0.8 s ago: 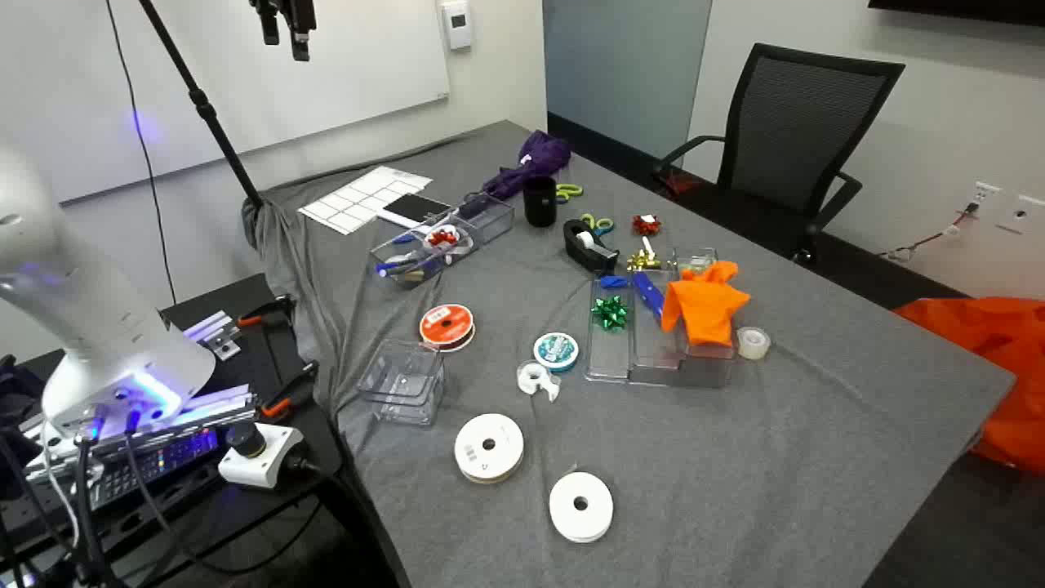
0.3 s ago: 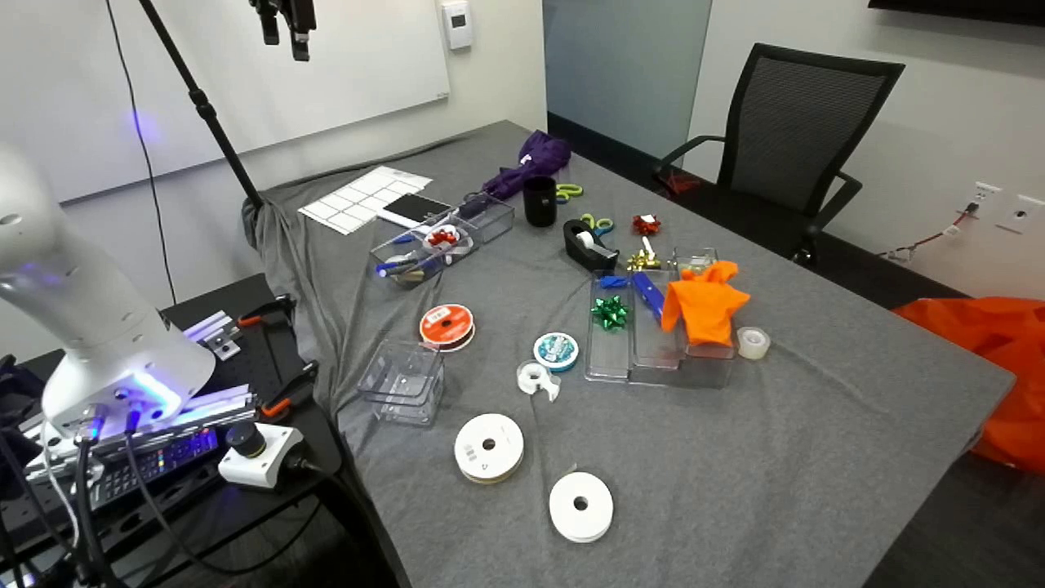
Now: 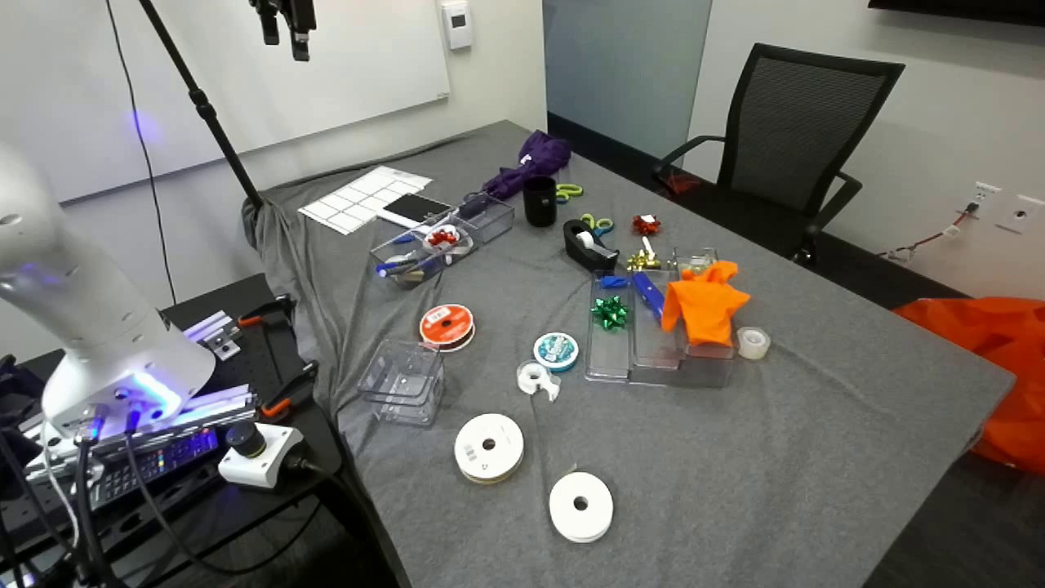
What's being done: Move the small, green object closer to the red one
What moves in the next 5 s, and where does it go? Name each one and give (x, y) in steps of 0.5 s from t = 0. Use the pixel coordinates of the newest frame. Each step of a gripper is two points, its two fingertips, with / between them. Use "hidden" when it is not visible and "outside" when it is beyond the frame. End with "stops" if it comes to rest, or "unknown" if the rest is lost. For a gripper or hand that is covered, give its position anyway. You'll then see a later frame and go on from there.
gripper: (304, 57)/(276, 43) (327, 62)/(305, 43) (423, 118)/(414, 92) (463, 148)/(466, 120) (464, 151)/(469, 123) (507, 209)/(515, 180) (556, 256)/(565, 227) (593, 274)/(598, 246) (616, 303)/(620, 275) (620, 301)/(622, 273) (611, 303)/(610, 274)

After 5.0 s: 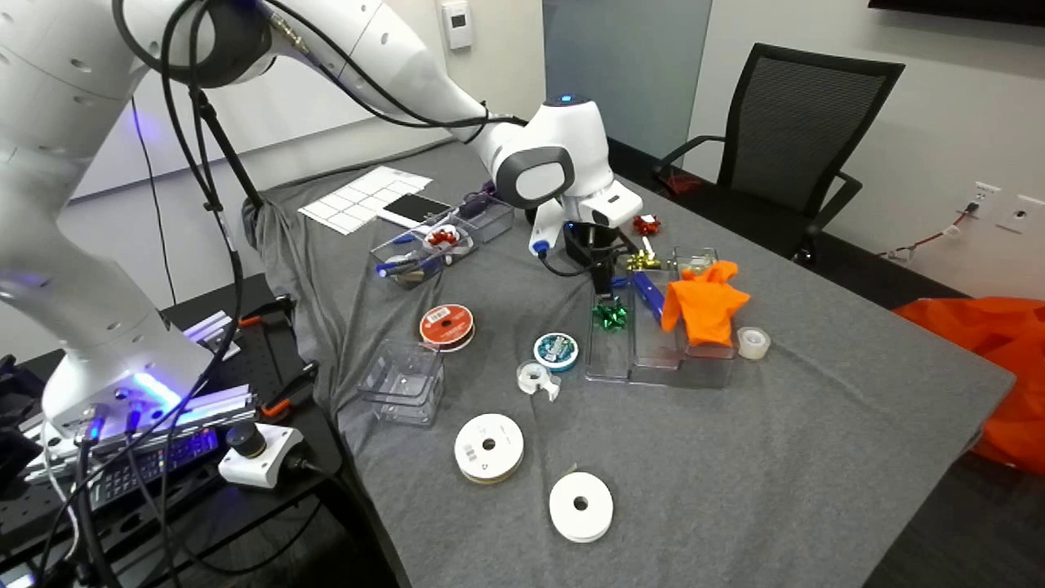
green gift bow: (609, 312) (612, 314) (614, 315) (615, 300) (591, 259) (562, 238) (533, 225) (504, 213) (474, 214) (456, 222) (456, 230)
gripper: (611, 303)/(610, 274) (604, 317)/(604, 295) (607, 316)/(607, 309) (611, 302)/(611, 301) (594, 258)/(594, 257) (565, 240)/(565, 239) (545, 231)/(545, 231) (499, 212)/(499, 211) (463, 216)/(463, 215) (450, 223)/(445, 222) (454, 232)/(431, 227)

